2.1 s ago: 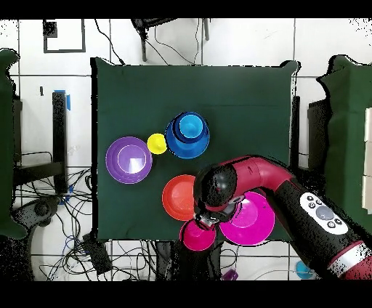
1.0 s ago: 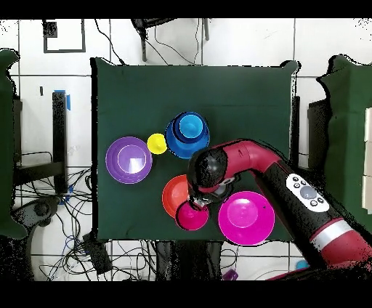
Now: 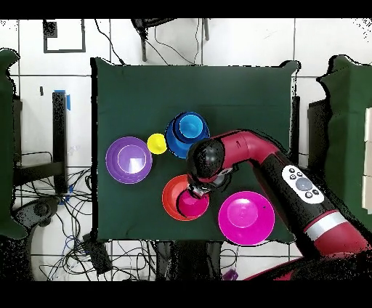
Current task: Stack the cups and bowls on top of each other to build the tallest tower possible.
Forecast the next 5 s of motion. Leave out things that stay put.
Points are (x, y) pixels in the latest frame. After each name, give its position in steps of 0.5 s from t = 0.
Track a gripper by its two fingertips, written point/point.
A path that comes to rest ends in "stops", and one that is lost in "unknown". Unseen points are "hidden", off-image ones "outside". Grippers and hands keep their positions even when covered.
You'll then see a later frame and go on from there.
small dark pink bowl: (194, 203) (193, 194) (194, 189) (194, 189) (198, 187) (205, 185) (207, 181) (201, 171) (195, 163) (198, 161) (201, 157)
gripper: (199, 194)/(199, 194) (200, 185)/(200, 185) (201, 181)/(201, 181) (201, 181)/(201, 181) (205, 179)/(205, 179) (212, 177)/(212, 177) (216, 174)/(216, 174) (211, 164)/(211, 164) (205, 155)/(205, 155) (210, 154)/(210, 154) (212, 151)/(212, 151)

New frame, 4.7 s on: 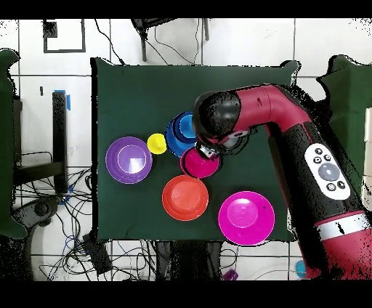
small dark pink bowl: (199, 161) (202, 155) (202, 148) (197, 139) (192, 131) (192, 128) (192, 126) (193, 121) (193, 116) stops
gripper: (211, 154)/(211, 154) (213, 148)/(213, 148) (214, 141)/(214, 141) (209, 134)/(209, 134) (205, 123)/(205, 123) (204, 120)/(204, 120) (204, 119)/(204, 119) (206, 113)/(206, 113) (207, 108)/(207, 108) (205, 111)/(205, 111) (205, 111)/(205, 111)

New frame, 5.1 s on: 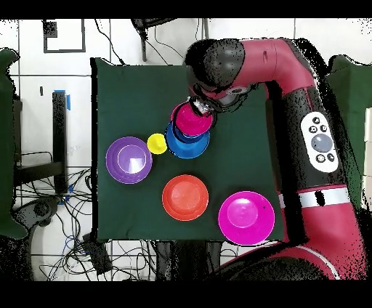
small dark pink bowl: (192, 118) (193, 118) (193, 118) (194, 119) (194, 121) (194, 121) (194, 122) (193, 125) (193, 128) stops
gripper: (205, 111)/(205, 111) (206, 111)/(206, 111) (206, 111)/(206, 111) (207, 111)/(207, 111) (207, 113)/(207, 113) (206, 113)/(206, 113) (206, 114)/(206, 114) (205, 117)/(205, 117) (203, 121)/(203, 121) stops

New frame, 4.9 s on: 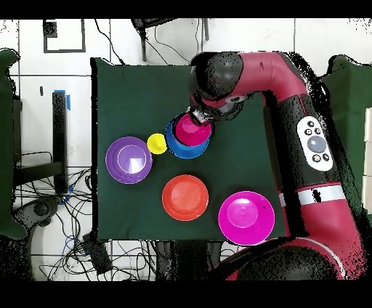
gripper: (202, 122)/(202, 122) (200, 123)/(200, 123) (200, 124)/(200, 124) (202, 124)/(202, 124) (203, 124)/(203, 124) (203, 124)/(203, 124) (203, 124)/(203, 124) (202, 130)/(211, 121) stops

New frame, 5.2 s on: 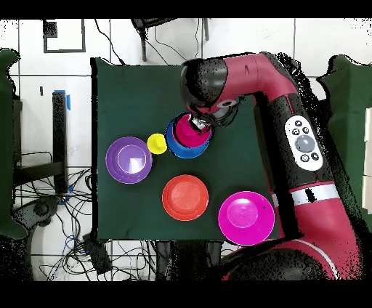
gripper: (201, 133)/(210, 124) (201, 132)/(210, 123) (203, 131)/(212, 123) (205, 130)/(215, 121) (213, 130)/(222, 121) (219, 129)/(228, 120) (218, 131)/(226, 122) (221, 129)/(229, 121) (231, 124)/(237, 114) (235, 118)/(240, 108) (234, 117)/(238, 107)

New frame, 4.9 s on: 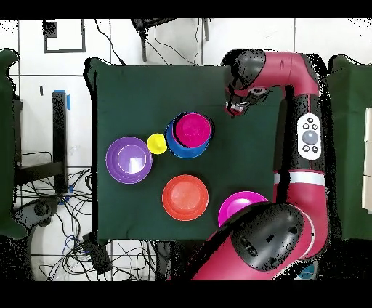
gripper: (234, 116)/(238, 107) (235, 119)/(238, 110) (238, 121)/(241, 111) (242, 129)/(245, 119) (248, 148)/(250, 138) (260, 161)/(262, 150) (263, 174)/(265, 164) (266, 189)/(268, 178) (269, 192)/(271, 181) (263, 194)/(264, 183) (259, 197)/(260, 186)

